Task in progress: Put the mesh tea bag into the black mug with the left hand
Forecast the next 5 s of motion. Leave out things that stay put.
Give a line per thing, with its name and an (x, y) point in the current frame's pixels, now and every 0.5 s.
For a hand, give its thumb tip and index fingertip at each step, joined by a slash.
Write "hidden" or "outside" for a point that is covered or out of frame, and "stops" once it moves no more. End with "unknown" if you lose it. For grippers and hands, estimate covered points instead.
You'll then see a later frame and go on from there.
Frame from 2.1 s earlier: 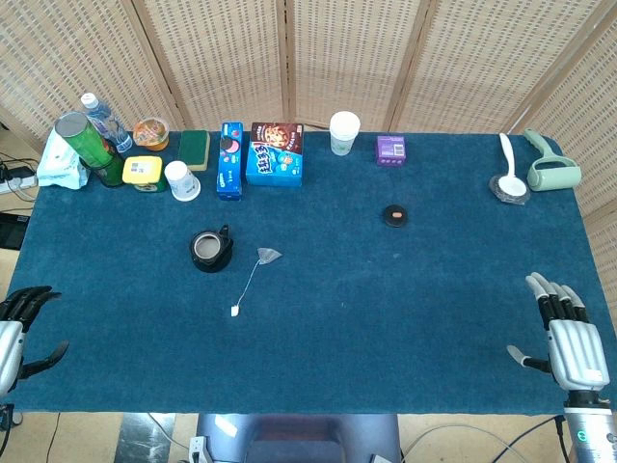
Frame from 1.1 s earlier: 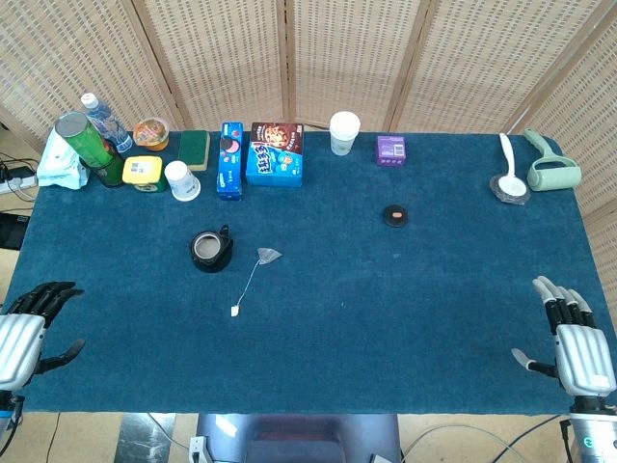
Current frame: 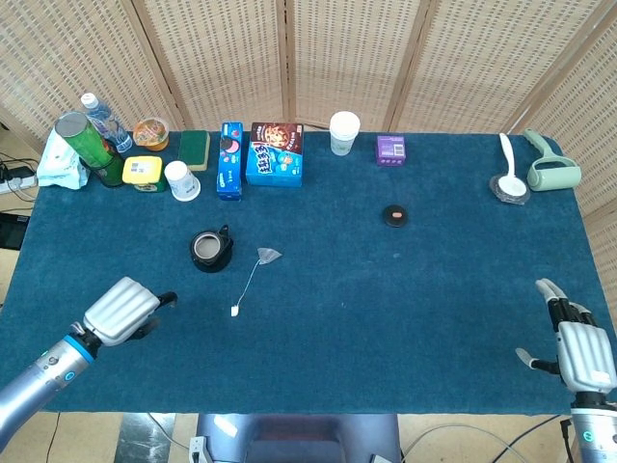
mesh tea bag with string and tag: (266, 258) (266, 258) (266, 258) (266, 258) (266, 258) (266, 258) (266, 258) (266, 258) (265, 258) (260, 263) (243, 273)
left robot hand: (159, 321)/(175, 303) (176, 318)/(196, 299) (204, 315)/(223, 299) (220, 315)/(237, 301) (228, 315)/(243, 303) (232, 315)/(243, 305) (232, 313)/(239, 307) (232, 312)/(236, 308) (231, 312)/(234, 308) (229, 294)/(231, 289) (220, 269)/(223, 264)
right robot hand: (517, 349)/(536, 282) (521, 349)/(543, 282) (528, 352)/(553, 286) (534, 353)/(561, 288) (539, 355)/(567, 289) (541, 355)/(570, 291) (542, 356)/(572, 291) (542, 356)/(571, 292) (541, 357)/(570, 292) (537, 357)/(565, 292) (535, 359)/(562, 294)

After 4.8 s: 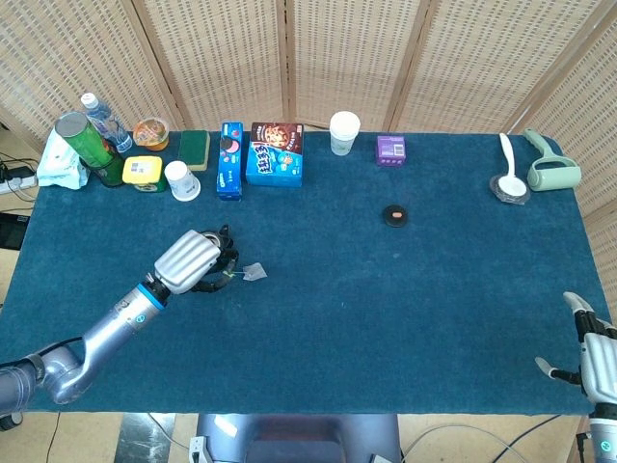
mesh tea bag with string and tag: (253, 272) (229, 274) (215, 264) (207, 247) (201, 247) (185, 257) (182, 255) (187, 248) (208, 244) stops
left robot hand: (228, 277)/(229, 272) (210, 258)/(213, 251) (193, 232)/(195, 226) (182, 221)/(182, 216) (179, 224)/(178, 219) (172, 227)/(171, 222) (177, 224)/(176, 220) (185, 218)/(183, 213) (190, 221)/(190, 216) (175, 230)/(174, 225) (155, 237)/(154, 230)

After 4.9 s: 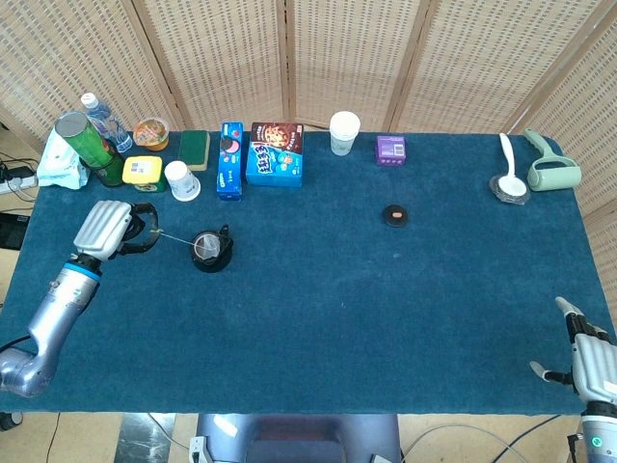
left robot hand: (157, 233)/(156, 229) (146, 250)/(147, 236) (143, 264)/(147, 223) (143, 266)/(160, 235) (152, 262)/(178, 236) (168, 265)/(192, 240) (176, 267)/(199, 243) (185, 269)/(207, 248) (185, 264)/(207, 242) (186, 263)/(209, 241) (189, 267)/(211, 246)
right robot hand: (530, 363)/(556, 298) (529, 363)/(554, 298) (529, 363)/(554, 299) (531, 364)/(556, 300) (533, 367)/(560, 302) (537, 367)/(565, 304) (539, 369)/(569, 306) (542, 370)/(572, 307) stops

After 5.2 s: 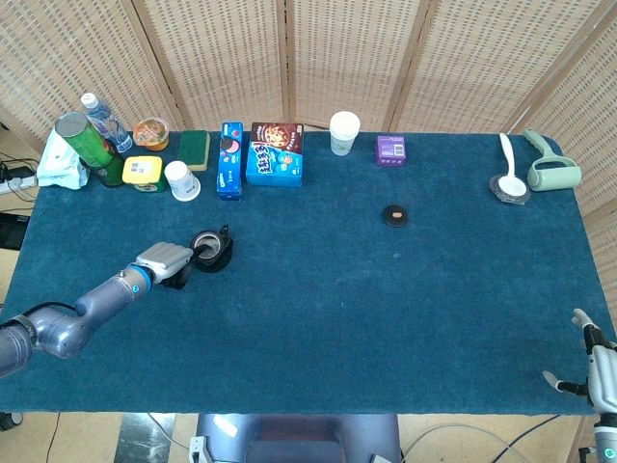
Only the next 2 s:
left robot hand: (189, 268)/(210, 248) (187, 265)/(210, 243) (153, 257)/(176, 225) (100, 287)/(100, 238) (65, 322)/(53, 268)
right robot hand: (544, 371)/(575, 310) (542, 370)/(573, 308) (527, 358)/(552, 294) (507, 342)/(522, 281) (483, 342)/(490, 283)

